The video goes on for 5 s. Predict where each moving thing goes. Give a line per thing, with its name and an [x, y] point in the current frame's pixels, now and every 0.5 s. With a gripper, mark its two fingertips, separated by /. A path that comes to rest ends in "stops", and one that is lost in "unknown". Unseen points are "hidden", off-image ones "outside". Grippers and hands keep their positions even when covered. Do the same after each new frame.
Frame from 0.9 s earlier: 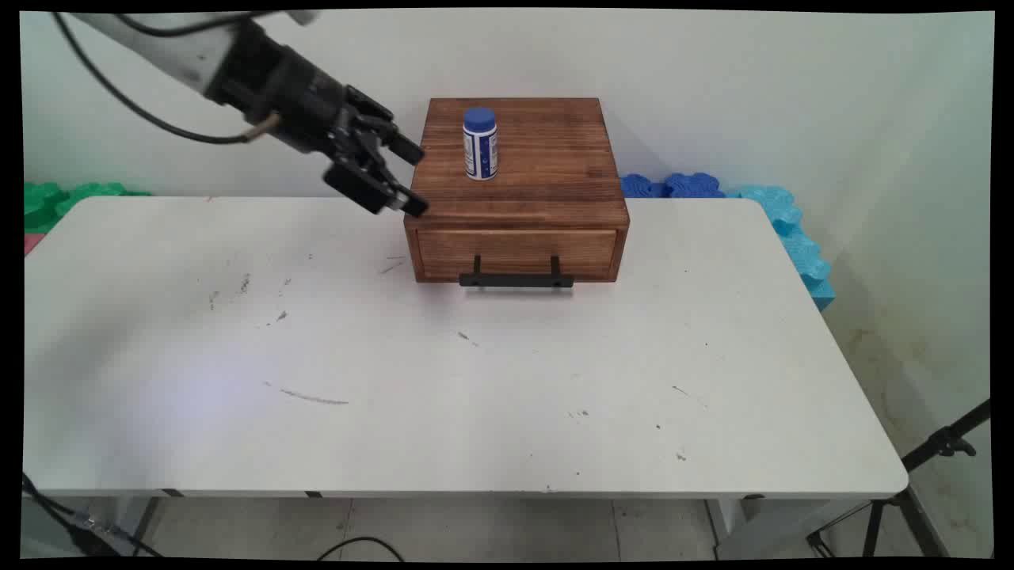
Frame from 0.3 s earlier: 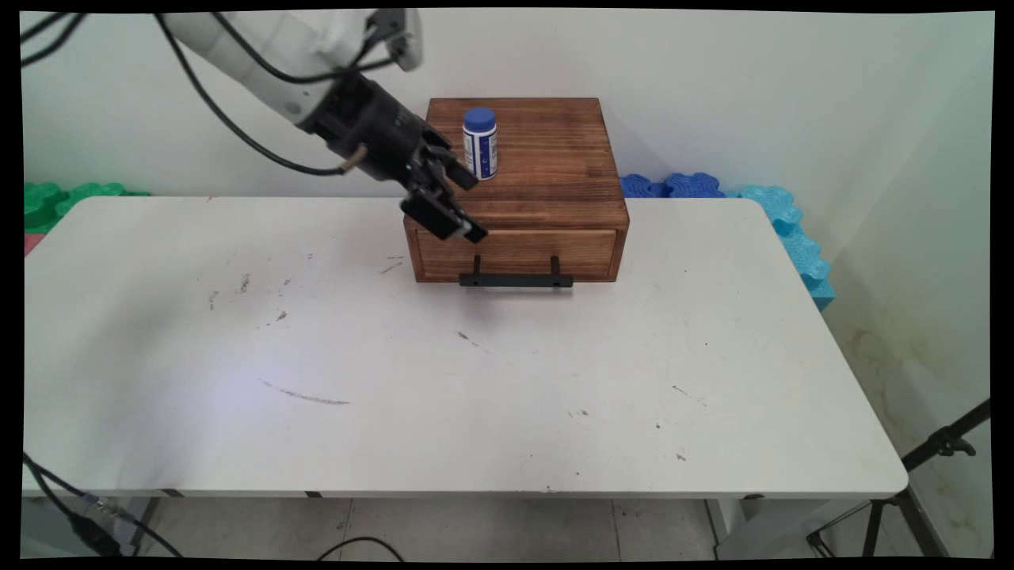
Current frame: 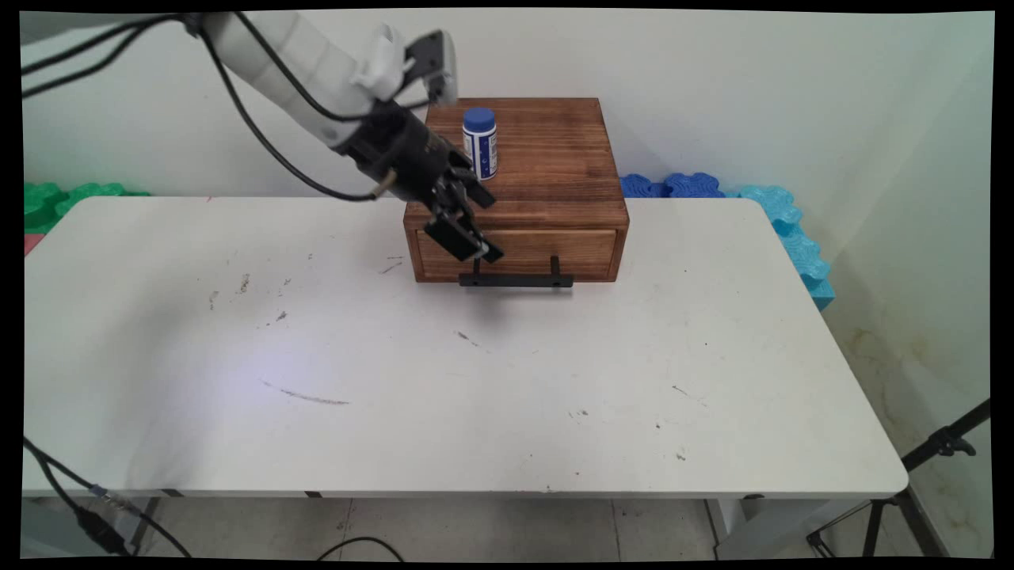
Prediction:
wooden drawer with black handle: [517, 256] [517, 256] [517, 256] [517, 256] [517, 257] [517, 260] [517, 263] [517, 268] [519, 280] [520, 291] [521, 299]
black robot gripper: [497, 256]/[491, 203] [493, 276]/[501, 223] [499, 288]/[502, 236] [504, 304]/[504, 253] [507, 320]/[507, 269] [511, 332]/[511, 281] [514, 345]/[514, 293] [517, 359]/[516, 306] [516, 384]/[515, 327] [514, 411]/[514, 351] [513, 429]/[513, 366]

